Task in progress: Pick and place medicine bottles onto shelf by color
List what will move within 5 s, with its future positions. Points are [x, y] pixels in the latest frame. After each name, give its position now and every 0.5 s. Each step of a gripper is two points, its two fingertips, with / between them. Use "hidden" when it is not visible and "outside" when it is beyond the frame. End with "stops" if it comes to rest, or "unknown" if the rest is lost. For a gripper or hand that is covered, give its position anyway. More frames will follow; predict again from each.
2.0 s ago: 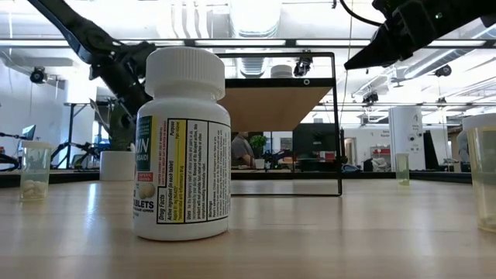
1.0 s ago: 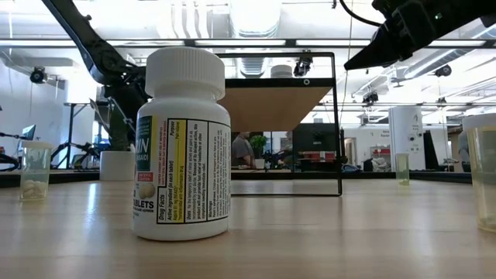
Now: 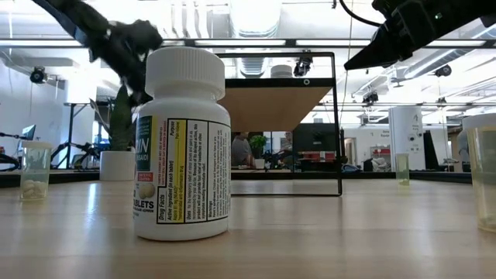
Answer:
robot's left gripper: [175, 116]/[179, 115] [205, 64]/[207, 62] [225, 82]/[226, 81] [221, 88]/[222, 86] [221, 88]/[222, 87] [220, 90]/[222, 87] [223, 78]/[225, 75] [208, 54]/[209, 51] [184, 68]/[184, 68] [161, 68]/[161, 68] [163, 74]/[163, 74]
robot's right gripper: [344, 67]/[344, 67] [344, 66]/[344, 66] [345, 69]/[345, 69] [346, 70]/[346, 70] [345, 69]/[345, 69] [345, 69]/[345, 69] [345, 70]/[345, 70] [343, 63]/[343, 63] [344, 69]/[346, 74] [360, 93]/[370, 101] [389, 112]/[409, 114]

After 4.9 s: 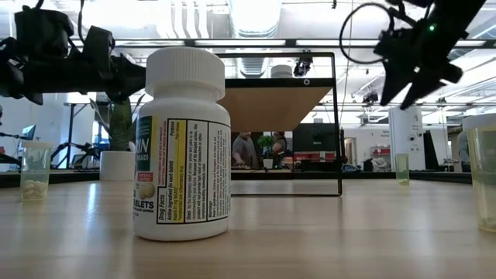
small yellow pill vial: [402, 169] [402, 169] [402, 169] [402, 169] [402, 169] [400, 169] [360, 108] [296, 71] [278, 81] hidden hidden
robot's right gripper: [382, 106]/[399, 109] [393, 125]/[418, 125] [384, 148]/[408, 144] [385, 153]/[409, 149] [388, 160]/[405, 158] [391, 160]/[401, 158] [354, 99]/[362, 101] [293, 60]/[300, 64] [273, 78]/[279, 80] [277, 86]/[282, 88] [275, 84]/[284, 87]

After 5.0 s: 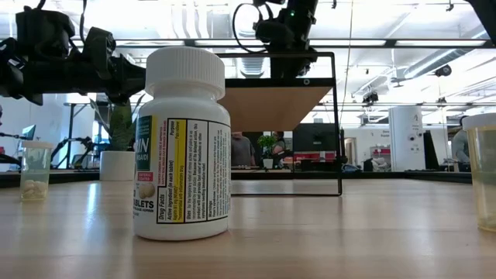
robot's left gripper: [163, 76]/[163, 76] [163, 78]/[163, 78] [178, 38]/[178, 38] [183, 46]/[183, 46] [139, 36]/[139, 36] [19, 9]/[19, 9] outside outside outside outside outside
robot's right gripper: [275, 84]/[284, 87] [306, 46]/[309, 49] [335, 59]/[335, 59] [354, 64]/[354, 64] [354, 67]/[354, 67] [355, 71]/[355, 71] stops

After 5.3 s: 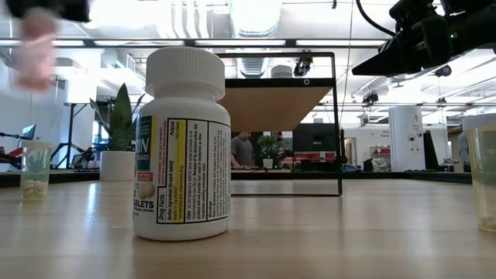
pink pill vial: [36, 50] [154, 50] [255, 55] [271, 71] [274, 79] hidden hidden hidden hidden hidden hidden
robot's left gripper: [34, 36]/[24, 23] [188, 16]/[189, 10] [244, 51]/[244, 48] [264, 66]/[265, 63] [261, 73]/[263, 70] [263, 75]/[264, 72] [253, 47]/[254, 45] [258, 47]/[259, 45] [269, 57]/[274, 49] [267, 87]/[273, 83] [261, 100]/[265, 97]

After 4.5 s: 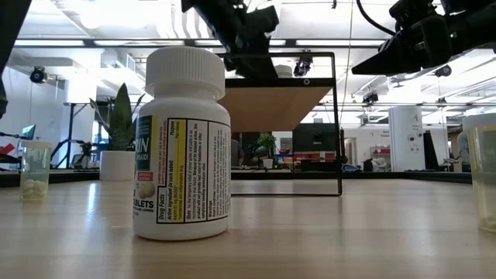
pink pill vial: hidden hidden hidden [270, 62] [265, 40] [261, 31] [261, 24] [260, 20] [260, 19] [267, 36] [273, 52]
robot's left gripper: [267, 87]/[273, 83] [261, 100]/[265, 97] [261, 94]/[262, 93] [264, 66]/[266, 63] [257, 51]/[258, 46] [259, 36]/[260, 31] [259, 25]/[260, 19] [259, 25]/[260, 20] [259, 25]/[260, 19] [259, 29]/[260, 19] [248, 42]/[250, 28]
robot's right gripper: [352, 71]/[352, 71] [352, 71]/[352, 71] [352, 71]/[352, 71] [345, 58]/[344, 59] [319, 23]/[316, 43] [282, 2]/[281, 29] [255, 5]/[257, 28] outside/[257, 6] outside/[256, 5] stops

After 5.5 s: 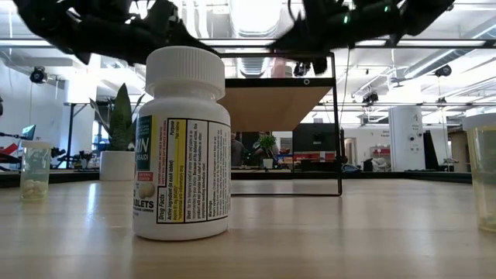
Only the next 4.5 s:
pink pill vial: [279, 68] [283, 78] [287, 87] stops
robot's left gripper: [216, 69]/[218, 58] [199, 57]/[201, 45] [198, 52]/[199, 40] [188, 51]/[188, 42] [156, 39]/[156, 39] [40, 97]/[31, 90] [46, 123]/[35, 123] [40, 137]/[30, 136] [47, 148]/[37, 148] [45, 148]/[40, 148]
robot's right gripper: [267, 47]/[269, 53] [274, 77]/[277, 81] [271, 73]/[278, 82] [286, 39]/[289, 48] [328, 29]/[328, 29] [350, 21]/[350, 21] stops

